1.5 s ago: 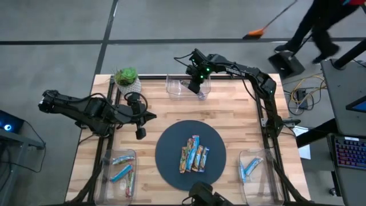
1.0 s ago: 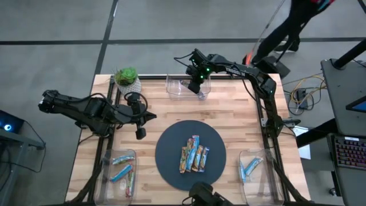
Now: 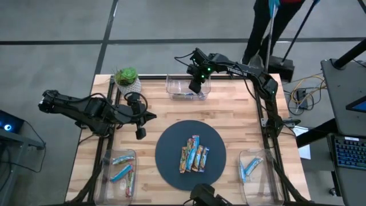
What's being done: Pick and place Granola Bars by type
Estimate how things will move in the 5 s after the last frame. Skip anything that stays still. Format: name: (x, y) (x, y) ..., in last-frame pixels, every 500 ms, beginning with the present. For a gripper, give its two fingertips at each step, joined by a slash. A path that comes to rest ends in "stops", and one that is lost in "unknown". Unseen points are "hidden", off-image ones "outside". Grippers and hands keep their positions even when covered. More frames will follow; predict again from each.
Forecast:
robot's left gripper: (156, 116)/(156, 116) (156, 116)/(156, 116) (156, 116)/(156, 116) (156, 116)/(156, 116) (157, 116)/(157, 116) (157, 115)/(157, 115) (159, 115)/(159, 115) (160, 115)/(160, 115) (163, 113)/(164, 118) (169, 116)/(170, 127) (180, 131)/(179, 142)
robot's right gripper: (190, 88)/(191, 86) (190, 84)/(190, 84) (197, 81)/(197, 81) (202, 89)/(202, 89) (189, 101)/(189, 101) (188, 125)/(188, 125) (200, 127)/(200, 127) (206, 128)/(206, 128) (206, 129)/(206, 129) (211, 128)/(211, 128) (216, 126)/(216, 126)

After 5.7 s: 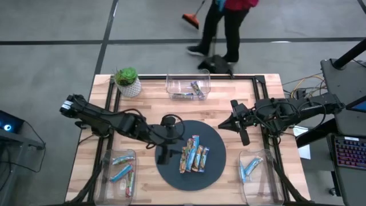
robot's left gripper: (184, 140)/(182, 152) (183, 142)/(184, 153) (188, 147)/(187, 159) (185, 148)/(187, 158) (180, 146)/(187, 152) (176, 149)/(184, 153) (177, 153)/(186, 157) stops

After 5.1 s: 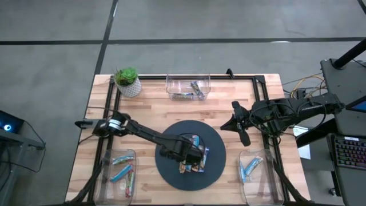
blue and brown granola bar: (184, 160) (184, 160) (184, 160) (183, 159) (183, 159) (182, 159) (182, 159) (182, 159) (182, 158) (184, 155) (195, 152)
robot's left gripper: (177, 157)/(186, 160) (177, 158)/(186, 160) (177, 158)/(186, 160) (175, 157)/(184, 159) (176, 157)/(183, 159) (178, 158)/(185, 159) (177, 159)/(183, 161) (179, 159)/(182, 160) (180, 159)/(182, 160) (180, 156)/(183, 157) (193, 147)/(195, 149)
robot's right gripper: (221, 129)/(221, 129) (221, 129)/(221, 129) (221, 129)/(221, 129) (221, 128)/(221, 128) (220, 127)/(220, 127) (220, 127)/(220, 127) (220, 126)/(220, 126) (220, 125)/(220, 125) (220, 125)/(220, 125) (220, 125)/(220, 125) (227, 120)/(227, 120)

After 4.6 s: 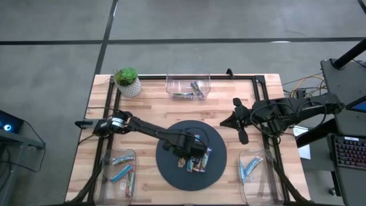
blue and brown granola bar: (184, 154) (198, 152) (212, 150) (224, 150) (231, 151) (238, 154) (234, 151) (224, 135) (215, 115) (213, 109) (212, 107)
robot's left gripper: (182, 155)/(184, 156) (195, 146)/(198, 148) (211, 147)/(213, 149) (222, 147)/(223, 149) (232, 149)/(233, 151) (239, 155)/(239, 157) (237, 154)/(238, 155) (224, 136)/(225, 138) (216, 113)/(218, 115) (213, 106)/(214, 109) (212, 103)/(213, 106)
robot's right gripper: (220, 125)/(220, 125) (230, 118)/(230, 118) (241, 110)/(241, 110) (241, 106)/(241, 106) (241, 106)/(241, 106) (241, 105)/(241, 105) (241, 105)/(241, 105) (241, 104)/(241, 104) (235, 102)/(235, 102) (226, 105)/(227, 100) (220, 101)/(222, 91)

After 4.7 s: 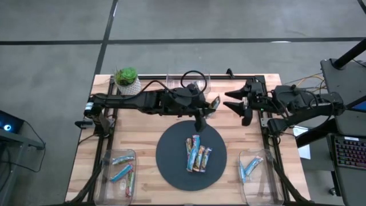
blue and brown granola bar: (212, 108) (212, 107) (212, 106) (212, 105) (212, 104) (213, 103) (213, 103) (213, 105) (214, 107) (216, 113) (223, 133)
robot's left gripper: (213, 106)/(214, 109) (212, 102)/(213, 105) (212, 102)/(213, 105) (213, 102)/(214, 105) (213, 102)/(214, 104) (213, 101)/(214, 104) (213, 101)/(214, 104) (213, 101)/(215, 107) (205, 97)/(208, 106) (191, 89)/(194, 98) (186, 87)/(190, 95)
robot's right gripper: (223, 103)/(224, 95) (217, 103)/(219, 92) (213, 105)/(215, 93) (211, 101)/(213, 91) (211, 100)/(213, 92) (211, 99)/(213, 94) (212, 98)/(212, 96) (212, 98)/(212, 96) (212, 97)/(212, 95) (214, 108)/(214, 106) (219, 126)/(218, 125)

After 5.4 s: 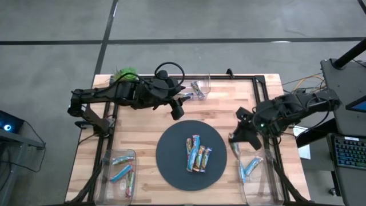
blue and brown granola bar: (234, 146) (243, 155) (251, 163) (258, 171) (263, 175) (262, 177) (261, 178) (261, 179) (260, 178) (261, 177) (261, 175)
robot's right gripper: (229, 141)/(229, 140) (240, 151)/(241, 150) (246, 158)/(246, 156) (253, 166)/(254, 164) (257, 168)/(259, 167) (256, 170)/(257, 169) (254, 173)/(256, 172) (254, 173)/(256, 172) (254, 171)/(256, 170) stops

